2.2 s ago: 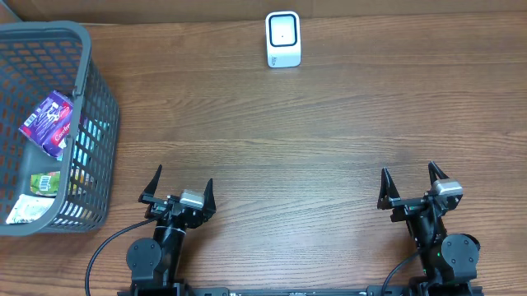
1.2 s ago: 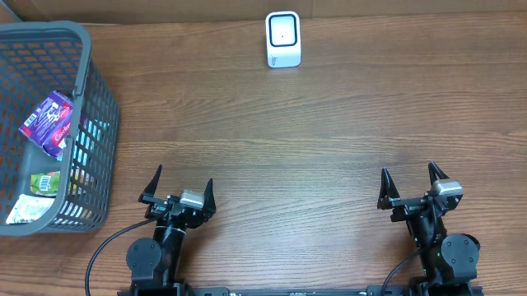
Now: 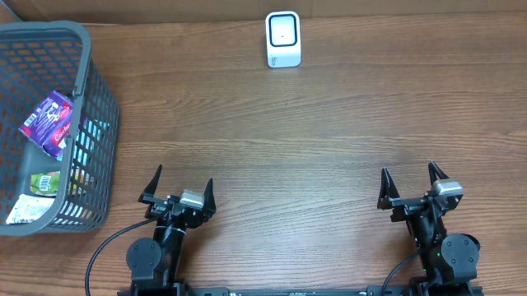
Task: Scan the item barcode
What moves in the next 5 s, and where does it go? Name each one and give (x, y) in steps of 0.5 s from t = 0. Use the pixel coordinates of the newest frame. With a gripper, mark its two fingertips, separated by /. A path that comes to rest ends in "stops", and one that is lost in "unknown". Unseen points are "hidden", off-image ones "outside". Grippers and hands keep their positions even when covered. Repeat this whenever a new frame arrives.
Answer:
robot's left gripper: (162, 167)/(206, 180) (162, 167)/(206, 180) (162, 167)/(206, 180) (162, 167)/(206, 180) (160, 166)/(205, 177) (144, 152)/(196, 163) (135, 105)/(190, 122) (136, 87)/(188, 101) (64, 53)/(121, 42) outside/(14, 83) (16, 125)/(48, 102)
robot's right gripper: (384, 169)/(428, 163) (384, 169)/(428, 163) (384, 169)/(428, 163) (384, 169)/(428, 163) (384, 169)/(428, 163) (387, 169)/(432, 161) (391, 155)/(439, 145) (381, 125)/(427, 115) (365, 124)/(406, 117) stops

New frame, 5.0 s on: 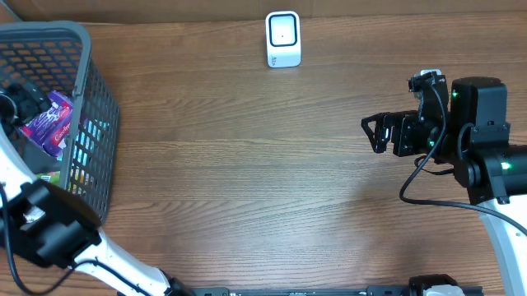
robot's left gripper: (16, 125)/(48, 102) (59, 127)/(73, 120) (50, 110)/(50, 110) outside (12, 105)/(50, 81) (29, 118)/(62, 94) (36, 116)/(68, 91) (13, 105)/(53, 75) outside/(30, 70) outside/(27, 81) outside/(34, 104)
robot's right gripper: (363, 123)/(403, 118) (362, 124)/(403, 120) (362, 124)/(402, 120) (362, 124)/(402, 120) (362, 123)/(402, 119) (362, 126)/(402, 122) (362, 127)/(402, 123) (362, 127)/(402, 123) (362, 131)/(401, 128) (359, 131)/(398, 130) (359, 131)/(397, 130)

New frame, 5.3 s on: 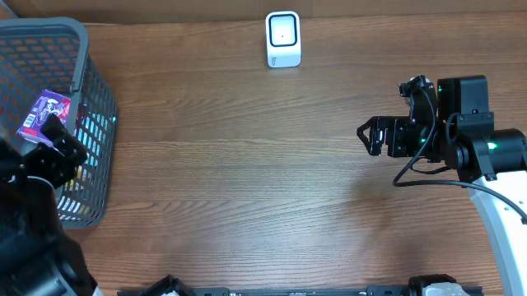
purple packet: (49, 119) (49, 119) (49, 119) (51, 120) (57, 122) (63, 127) (69, 132) (69, 132) (69, 132) (69, 133) (52, 123)
robot's left gripper: outside/(50, 120) outside (16, 124)/(51, 100) (48, 128)/(84, 114) (61, 126)/(64, 125) (56, 121)/(56, 121) outside (7, 110)/(46, 83) (58, 126)/(88, 105) (76, 117)/(77, 116) (65, 114)/(65, 114)

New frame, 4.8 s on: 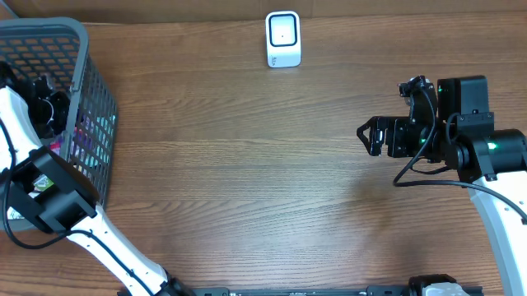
purple packet: (68, 134) (30, 105) (93, 77) (196, 94) (243, 129) (256, 142) stops
green and yellow pouch: (58, 178) (58, 178) hidden (58, 178) (58, 178) (58, 178) (58, 178) (58, 178) hidden hidden (13, 110)
robot's left gripper: (77, 121)/(77, 120) (25, 86)/(25, 86) (44, 38)/(44, 38) (219, 80)/(220, 80) (239, 123)/(271, 125) (172, 54)/(219, 51) (12, 141)/(40, 105) (42, 186)/(59, 154) (62, 194)/(75, 166) (72, 185)/(73, 184) (3, 105)/(3, 105)
robot's right gripper: (358, 133)/(397, 132) (359, 136)/(397, 135) (361, 136)/(400, 135) (363, 137)/(404, 137) (364, 140)/(404, 140) (364, 140)/(404, 140) (364, 141)/(404, 141) stops

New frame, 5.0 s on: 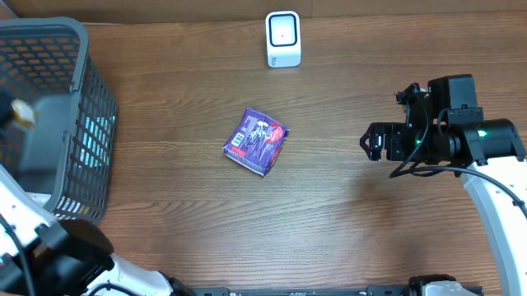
green and yellow pouch: (13, 110) (142, 55) (223, 124) (220, 136) stops
robot's left gripper: (3, 105)/(3, 105) (169, 67)/(169, 67) (219, 129)/(219, 129) (217, 137)/(237, 144) (187, 59)/(215, 61) (31, 91)/(55, 71) (48, 136)/(66, 113) (64, 156)/(88, 127) (74, 159)/(99, 134) (76, 157)/(97, 141) (78, 160)/(78, 160)

